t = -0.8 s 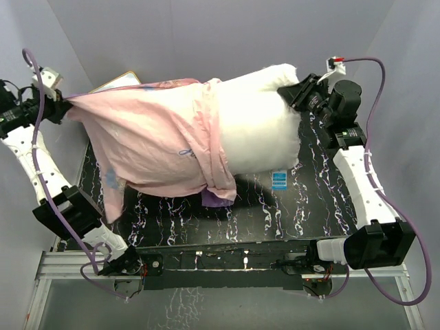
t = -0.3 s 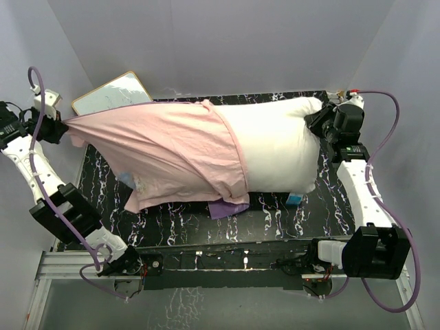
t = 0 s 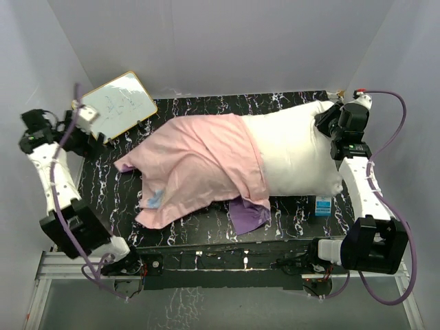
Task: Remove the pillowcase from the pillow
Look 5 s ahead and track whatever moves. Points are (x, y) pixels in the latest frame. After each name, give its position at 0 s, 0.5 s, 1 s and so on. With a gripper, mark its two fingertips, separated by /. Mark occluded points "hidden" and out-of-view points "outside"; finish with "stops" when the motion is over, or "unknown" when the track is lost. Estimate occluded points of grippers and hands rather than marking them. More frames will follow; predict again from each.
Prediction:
white pillow: (252, 153) (249, 149) (249, 147) (250, 147) (253, 153) (250, 147) (250, 139) (250, 137) (248, 136) (252, 129) (257, 128)
pink pillowcase: (199, 166) (197, 157) (197, 154) (189, 156) (173, 165) (167, 172) (167, 180) (168, 184) (167, 184) (165, 182) (159, 183)
robot's left gripper: (87, 134)/(107, 149) (154, 186)/(162, 206) (162, 189)/(165, 193) (119, 185)/(119, 186) (84, 198)/(85, 198) (97, 174)/(112, 192) (113, 135)/(126, 152) (132, 153)/(137, 174) (138, 146)/(143, 163) (124, 156)/(125, 156) (96, 172)/(96, 172)
robot's right gripper: (317, 116)/(320, 117) (316, 118)/(319, 119) (314, 113)/(317, 114) (316, 111)/(319, 112) (323, 115)/(326, 117) (313, 95)/(316, 96) (296, 85)/(298, 82) (294, 84)/(295, 81) (289, 84)/(289, 81) (295, 71)/(297, 68) (319, 67)/(322, 67)

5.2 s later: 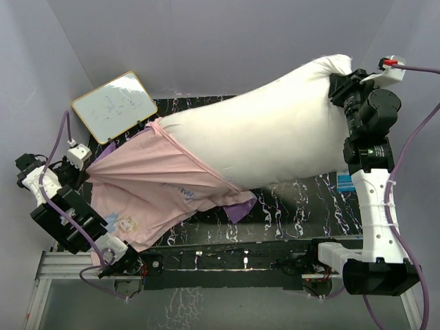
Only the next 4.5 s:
white pillow: (258, 133) (309, 127) (304, 129) (274, 135) (274, 137) (278, 139) (278, 139) (278, 137) (270, 131) (268, 130)
pink pillowcase: (155, 186) (147, 193) (137, 171) (130, 118) (171, 157) (178, 159) (179, 159) (180, 159) (183, 157) (183, 156)
robot's left gripper: (88, 176)/(89, 176) (74, 183)/(75, 183) (87, 115)/(88, 116) (124, 43)/(125, 43) (156, 105)/(175, 114) (98, 112)/(123, 113) (122, 161)/(142, 158) (134, 174)/(153, 172) (138, 167)/(159, 168) (138, 167)/(158, 168)
robot's right gripper: (336, 73)/(340, 74) (383, 74)/(388, 77) (355, 102)/(359, 105) (332, 122)/(345, 132) (337, 123)/(357, 142) (372, 135)/(389, 160) (319, 153)/(341, 164) (314, 150)/(337, 159) (302, 148)/(325, 153) (300, 144)/(324, 149)

